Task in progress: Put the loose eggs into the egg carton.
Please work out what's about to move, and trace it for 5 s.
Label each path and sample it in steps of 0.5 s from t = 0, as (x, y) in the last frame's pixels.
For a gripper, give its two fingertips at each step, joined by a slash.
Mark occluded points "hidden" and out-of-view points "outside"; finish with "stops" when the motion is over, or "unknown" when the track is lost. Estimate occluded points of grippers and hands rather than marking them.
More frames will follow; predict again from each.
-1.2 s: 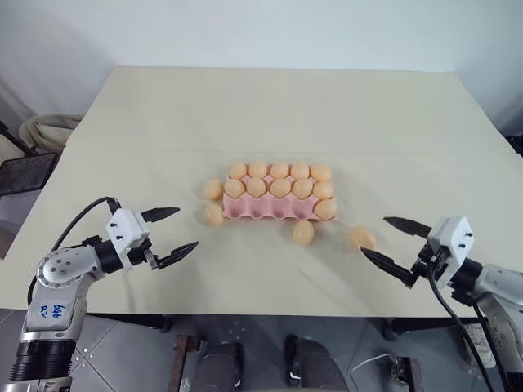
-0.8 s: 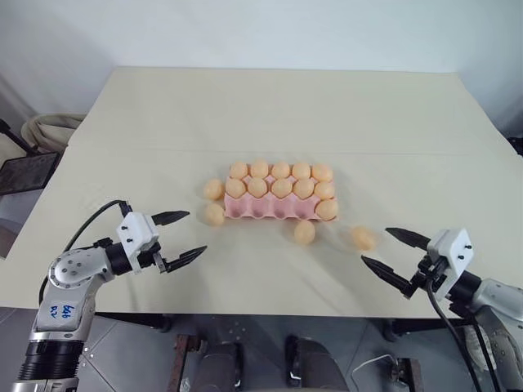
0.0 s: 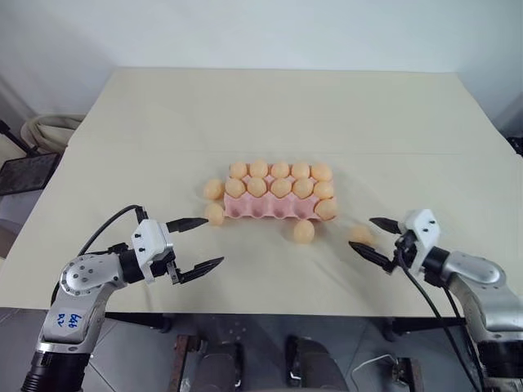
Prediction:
beige egg: (361, 238) (347, 213) (323, 205) (304, 207) (298, 206) (302, 207) (298, 207) (295, 206) hidden hidden (300, 206)
beige egg: (303, 232) (299, 231) (302, 232) (304, 233) (300, 231) (303, 232) (299, 232) (296, 232) (282, 220) (270, 207) (276, 206)
left gripper: (208, 220)/(224, 257) (189, 217)/(209, 251) (186, 214)/(209, 246) (192, 212)/(214, 244) (198, 215)/(216, 246) (178, 221)/(198, 252) (178, 223)/(200, 255) (179, 222)/(201, 254) (177, 224)/(199, 255) (173, 226)/(197, 256) (169, 224)/(196, 251)
right gripper: (369, 219)/(348, 242) (347, 201)/(332, 217) (334, 191)/(317, 214) (345, 202)/(325, 229) (398, 234)/(372, 258) (336, 223)/(315, 246) (309, 231)/(286, 250) (302, 227)/(283, 241) (287, 208)/(268, 227) (287, 194)/(268, 221) (343, 211)/(326, 244)

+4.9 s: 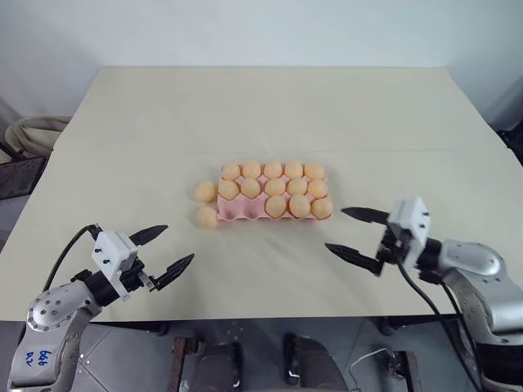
beige egg: (275, 207) (279, 206) stops
beige egg: (208, 217) (212, 216) (214, 215) (221, 213) (247, 196) (258, 202) stops
left gripper: (168, 226)/(195, 254) (172, 216)/(200, 240) (207, 204)/(229, 223) (229, 202)/(242, 214) (253, 180)/(266, 200) (242, 181)/(261, 210) (142, 212)/(170, 240) (176, 188)/(200, 216) (204, 178)/(221, 199) (213, 175)/(225, 191) (211, 173)/(225, 190)
right gripper: (341, 210)/(324, 243) (351, 214)/(334, 248) (350, 212)/(331, 247) (349, 212)/(329, 246) (347, 209)/(326, 243) (346, 210)/(324, 243) (337, 207)/(319, 242) (356, 212)/(337, 245) (382, 217)/(357, 246) stops

